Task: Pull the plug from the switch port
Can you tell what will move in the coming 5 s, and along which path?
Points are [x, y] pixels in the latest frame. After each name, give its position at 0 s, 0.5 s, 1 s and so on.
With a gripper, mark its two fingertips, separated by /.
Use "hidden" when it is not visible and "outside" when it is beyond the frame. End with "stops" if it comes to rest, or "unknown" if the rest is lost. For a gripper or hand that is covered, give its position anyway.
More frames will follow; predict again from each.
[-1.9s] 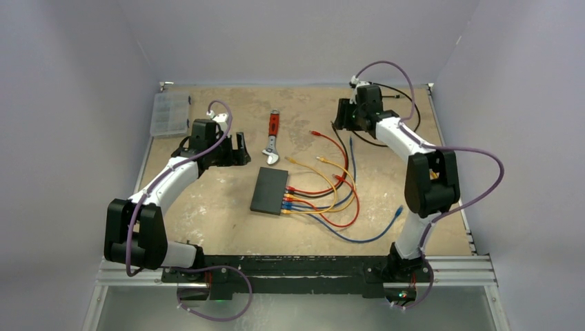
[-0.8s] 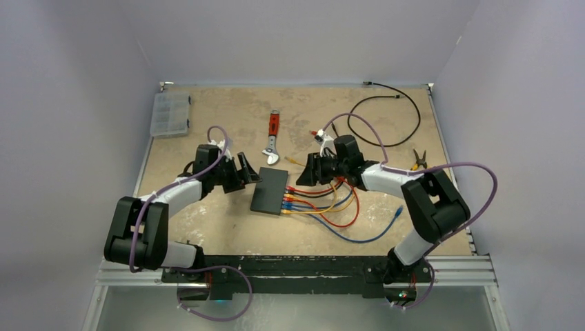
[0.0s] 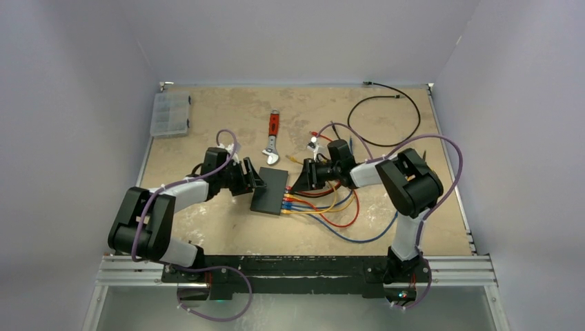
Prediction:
robot's left gripper: [253, 189]/[265, 184] [255, 189]/[264, 186] [256, 189]/[263, 186] [255, 189]/[264, 186] [254, 189]/[272, 189] [266, 190]/[286, 197] [266, 189]/[283, 195] [269, 191]/[282, 195] [269, 191]/[282, 194] [271, 190]/[283, 194] [274, 189]/[287, 193]

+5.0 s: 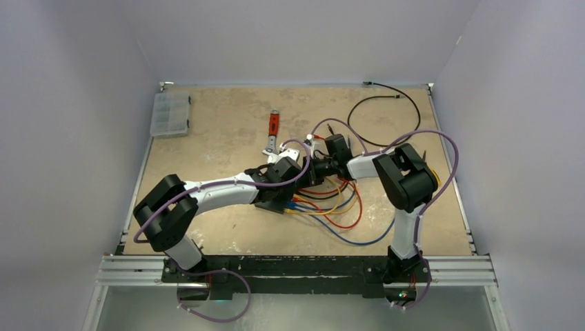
black network switch: [276, 189] [278, 189] [281, 187] [285, 188] [280, 188] [267, 191] [262, 193] stops
yellow ethernet cable: [316, 187] [318, 187] [319, 187] [322, 190] [318, 191] [308, 190] stops
red ethernet cable: [332, 205] [333, 205] [335, 206] [338, 209] [334, 211] [324, 210] stops
blue ethernet cable: [345, 226] [345, 227] [346, 227] [348, 227] [345, 228] [336, 228] stops
robot's left gripper: [274, 189]/[287, 193] [274, 188]/[288, 193] [276, 187]/[291, 190] [276, 186]/[290, 189] [254, 181]/[272, 183] [245, 185]/[267, 190] [246, 188]/[268, 194] [247, 187]/[269, 193] [253, 187]/[274, 194] [259, 189]/[279, 198] [261, 189]/[276, 195]
robot's right gripper: [294, 187]/[295, 187] [297, 188]/[298, 188] [300, 186]/[302, 185] [302, 185]/[303, 185] [302, 188]/[303, 188] [280, 189]/[283, 188] stops

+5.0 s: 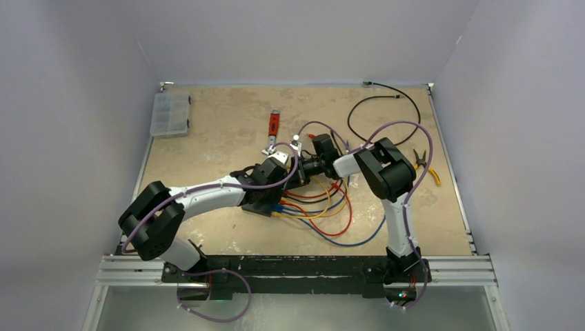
red ethernet cable: [317, 167] [320, 170] [320, 166] [320, 164] [320, 164] [320, 166] [321, 168] [316, 161] [300, 149] [291, 136] [289, 123]
robot's left gripper: [260, 189]/[276, 195] [262, 189]/[274, 193] [260, 188]/[277, 193] [263, 187]/[284, 192] [253, 169]/[272, 166] [250, 165]/[267, 161] [246, 166]/[264, 162] [231, 162]/[253, 160] [222, 156]/[246, 158] [218, 159]/[243, 160] [216, 159]/[241, 160]
robot's right gripper: [281, 190]/[281, 190] [286, 191]/[286, 191] [290, 184]/[290, 184] [290, 168]/[295, 167] [288, 183]/[296, 179] [292, 189]/[297, 185] [295, 185]/[295, 185] [286, 164]/[286, 164] [282, 136]/[283, 136] [283, 124]/[283, 124] [287, 118]/[287, 118]

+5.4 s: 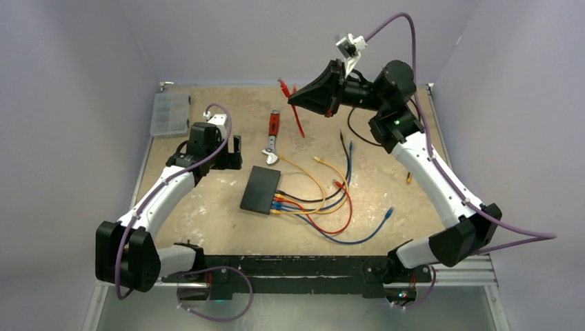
red ethernet cable: [292, 108] [336, 111] [377, 116] [387, 118] [388, 115] [384, 122] [384, 127] stops
robot's left gripper: [216, 159]/[241, 160] [216, 159]/[241, 160] [217, 159]/[241, 161] [217, 159]/[241, 161] [217, 159]/[241, 161] [218, 160]/[242, 161] [218, 160]/[243, 161] [220, 163]/[244, 164] [233, 187]/[254, 183] [235, 193]/[255, 189] [239, 194]/[256, 190]
robot's right gripper: [289, 97]/[289, 97] [321, 87]/[321, 87] [365, 83]/[365, 83] [375, 91]/[375, 91] [370, 79]/[370, 79] [365, 82]/[365, 82] [368, 80]/[384, 85] [334, 116]/[350, 119] [300, 160]/[314, 157] [293, 182]/[305, 178] [289, 191]/[298, 188]

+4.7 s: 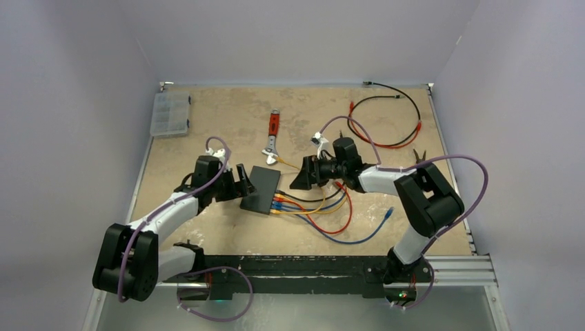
robot's left gripper: [236, 193]/[255, 189] [240, 191]/[257, 187] [238, 186]/[256, 184] [243, 196]/[261, 194] [246, 195]/[260, 193] [246, 195]/[260, 193] [246, 195]/[260, 193] [243, 194]/[260, 194] [253, 191]/[273, 196] [253, 195]/[272, 201] [256, 197]/[271, 201]
robot's right gripper: [290, 186]/[301, 182] [286, 196]/[295, 193] [280, 192]/[287, 190] [279, 191]/[284, 189] stops

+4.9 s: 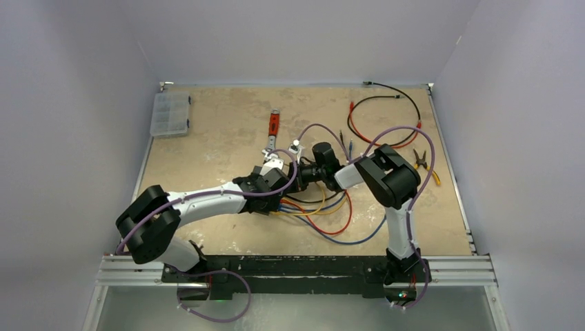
black ethernet cable: [320, 173] [322, 172] [323, 170] [323, 171] [323, 172] [323, 173] [323, 173] [317, 169] [309, 159] [302, 150] [295, 141]
robot's left gripper: [256, 197]/[271, 201] [253, 195]/[271, 200] [265, 189]/[288, 195] [252, 178]/[272, 177] [229, 165]/[252, 164] [214, 168]/[241, 167] stops
robot's right gripper: [278, 192]/[279, 192] [287, 197]/[288, 196] [286, 174]/[287, 173] [289, 175]/[295, 171] [287, 188]/[294, 184] [287, 186]/[291, 184] [288, 185]/[288, 185] [283, 170]/[283, 170] [272, 148]/[272, 148] [272, 136]/[272, 136] [280, 129]/[280, 129]

